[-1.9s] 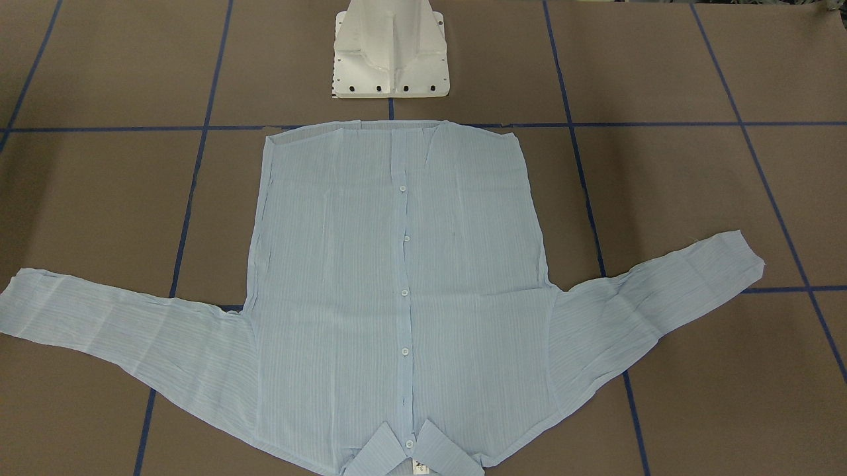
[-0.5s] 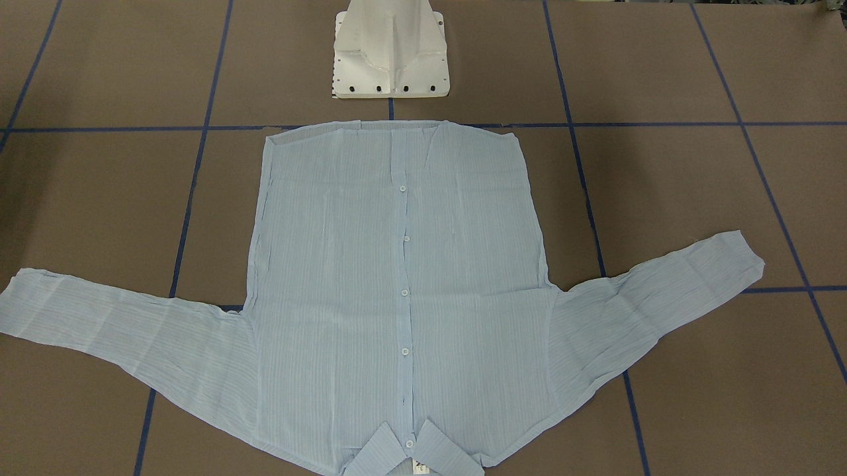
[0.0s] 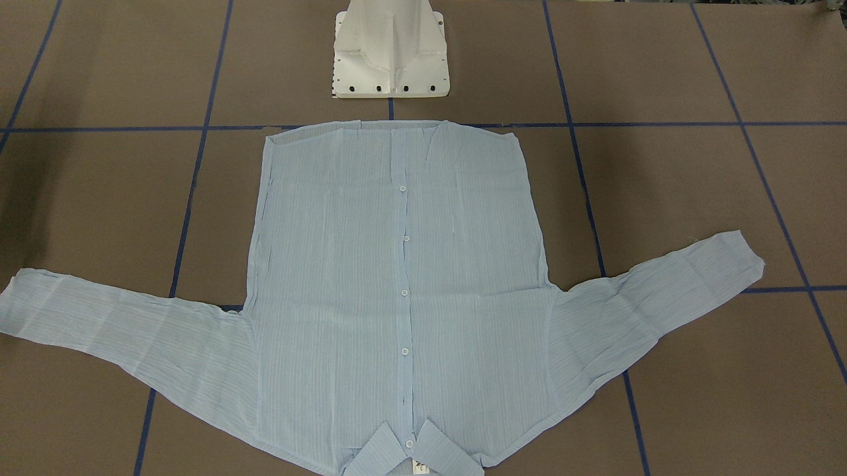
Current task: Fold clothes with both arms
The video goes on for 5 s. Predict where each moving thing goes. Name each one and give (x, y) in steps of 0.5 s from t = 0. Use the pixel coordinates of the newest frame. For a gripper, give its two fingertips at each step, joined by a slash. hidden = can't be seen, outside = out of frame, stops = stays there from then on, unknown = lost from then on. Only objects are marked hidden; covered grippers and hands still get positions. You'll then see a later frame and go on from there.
light blue button-up shirt: (389, 307) (389, 307) (389, 307) (389, 307) (389, 307) (389, 307) (389, 307) (392, 307) (397, 307) (404, 306) (413, 306)
robot's right gripper: outside (24, 284)/outside (34, 283)/outside (33, 284)/(4, 287) (33, 284)/(8, 286) (32, 286)/(14, 288) (24, 287)/(23, 288) (14, 290)/(13, 290) (44, 308)/(43, 309) (198, 320)/(197, 321) (359, 321)/(358, 321)

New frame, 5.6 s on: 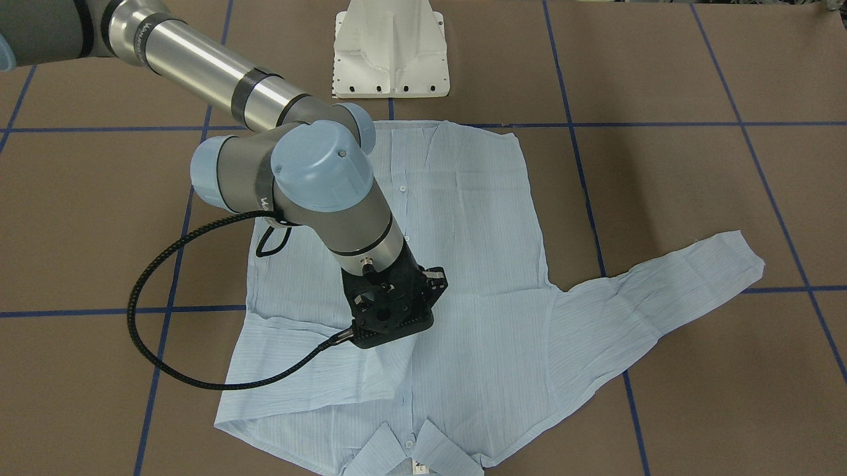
robot's left gripper: outside outside outside outside (837, 219)/(803, 225) (780, 224)/(754, 235) (760, 228)/(736, 238) (751, 228)/(728, 237) (752, 231)/(733, 239) stops
robot's right gripper: (418, 322)/(417, 322) (471, 300)/(453, 307) (508, 278)/(456, 299) (485, 265)/(427, 283) (386, 246)/(323, 259) (272, 229)/(206, 246) (236, 226)/(170, 243) (231, 226)/(166, 242) (231, 225)/(166, 242) stops

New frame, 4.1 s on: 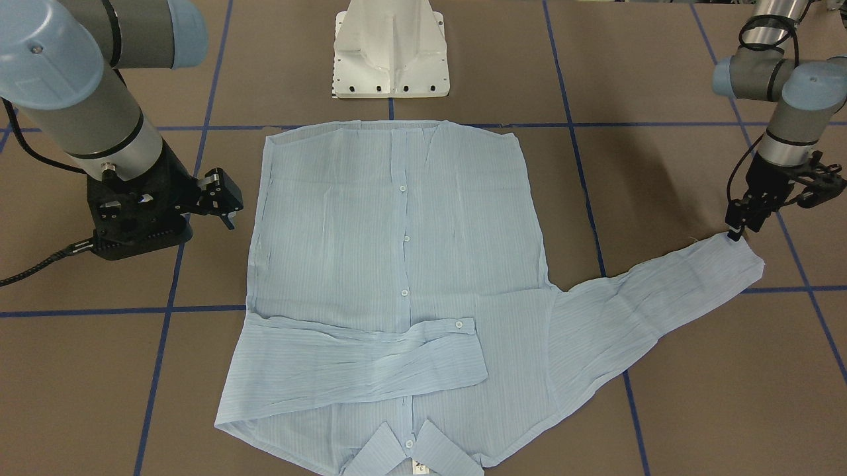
light blue button-up shirt: (426, 304) (426, 304) (426, 304) (426, 304) (426, 304) (426, 304) (426, 304) (423, 304) (411, 305) (406, 304) (402, 303)
robot's left gripper: (752, 232)/(733, 240) (750, 234)/(733, 241) (747, 236)/(734, 241) (747, 236)/(734, 241) (745, 235)/(733, 241) (738, 238)/(736, 239) (730, 238)/(730, 238) (707, 255)/(706, 255) (629, 282)/(629, 282) (485, 289)/(485, 289) (411, 296)/(410, 296)
robot's right gripper: (230, 225)/(165, 242) (228, 225)/(163, 242) (224, 224)/(160, 240) (223, 224)/(159, 240) (222, 224)/(158, 240) (221, 224)/(157, 240) (213, 222)/(148, 237) (169, 222)/(102, 235) (89, 227)/(19, 242) (31, 220)/outside (26, 217)/outside

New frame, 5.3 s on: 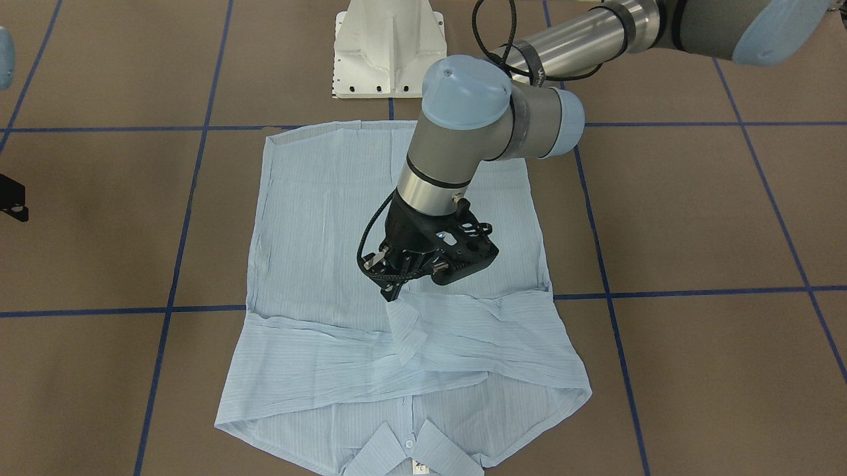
robot's left gripper: (387, 296)/(387, 296) (328, 292)/(327, 292) (356, 281)/(315, 287) (409, 259)/(362, 261) (497, 199)/(450, 197) (543, 160)/(496, 158) (549, 149)/(503, 146) stops
robot's right gripper: (24, 217)/outside (25, 219)/outside (37, 217)/outside (95, 213)/(34, 221) (171, 193)/(114, 198) (245, 153)/(195, 155) (271, 140)/(228, 142) (286, 136)/(245, 138) (289, 137)/(253, 139) (282, 147)/(252, 148) (287, 149)/(258, 150)

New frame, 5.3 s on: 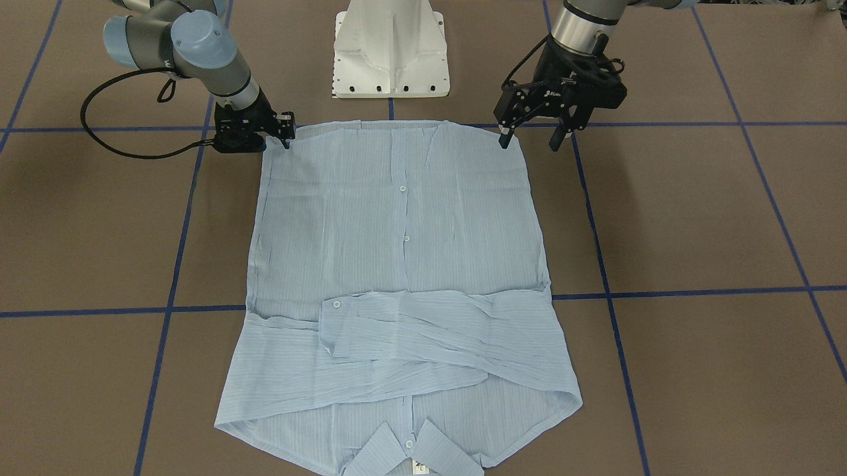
robot's right gripper: (287, 146)/(260, 147) (285, 145)/(261, 145) (281, 146)/(261, 146) (272, 146)/(266, 146) (270, 146)/(268, 146) (279, 146)/(258, 146) (278, 146)/(258, 146) (277, 146)/(258, 147) (276, 146)/(263, 146) (271, 145)/(271, 145) (276, 140)/(276, 140)

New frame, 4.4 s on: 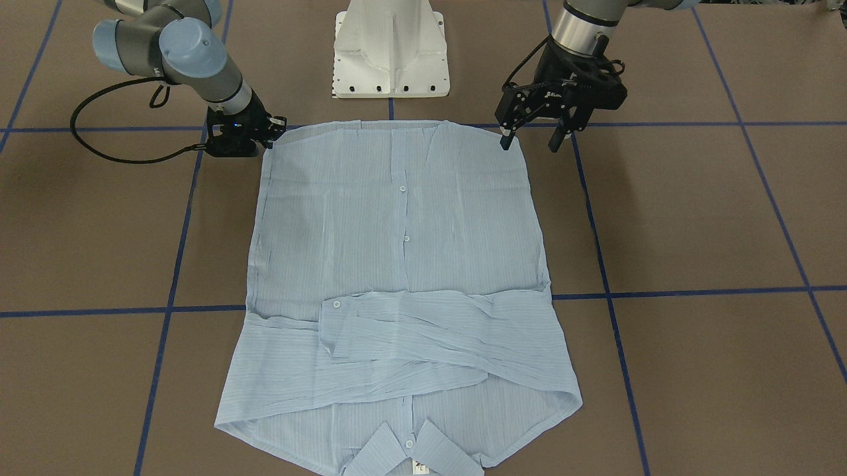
robot's left gripper: (550, 151)/(505, 148) (550, 150)/(506, 148) (525, 128)/(487, 129) (529, 127)/(496, 131) (535, 133)/(504, 138) (530, 138)/(502, 143) (523, 143)/(499, 148) (522, 145)/(501, 148) stops

